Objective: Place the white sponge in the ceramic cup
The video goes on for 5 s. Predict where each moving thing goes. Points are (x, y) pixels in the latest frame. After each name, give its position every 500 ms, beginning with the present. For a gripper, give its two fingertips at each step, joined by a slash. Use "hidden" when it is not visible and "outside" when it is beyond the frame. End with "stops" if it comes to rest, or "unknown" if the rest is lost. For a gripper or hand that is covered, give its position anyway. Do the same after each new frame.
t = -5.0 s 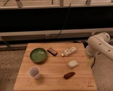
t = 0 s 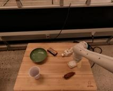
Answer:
robot's right gripper: (78, 68)/(71, 59) (78, 68)/(71, 59) (78, 68)/(70, 59) (77, 68)/(70, 59) (77, 68)/(70, 59) (77, 68)/(69, 59) (77, 68)/(69, 59) (77, 67)/(69, 59) (76, 67)/(70, 60) (75, 65)/(72, 61) (74, 64)/(72, 62)

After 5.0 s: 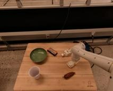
white sponge: (72, 63) (69, 64) (65, 65) (62, 67) (59, 68) (55, 69) (52, 70) (48, 71) (45, 72) (42, 73) (38, 74)
robot's right gripper: (74, 64)/(72, 62) (72, 61)/(72, 61) (71, 60)/(70, 59) (68, 58)/(67, 57) (65, 56)/(64, 56) (63, 57)/(62, 56) (59, 58)/(58, 58) (54, 61)/(52, 61) (49, 65)/(48, 64) (45, 68)/(43, 67) (42, 69)/(40, 69)

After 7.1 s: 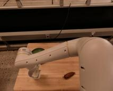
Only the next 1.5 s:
white sponge: (36, 74) (33, 72) (33, 72) (32, 72)
robot's right gripper: (39, 71)/(37, 71) (36, 70)/(34, 70) (37, 69)/(30, 69) (40, 68)/(26, 68)

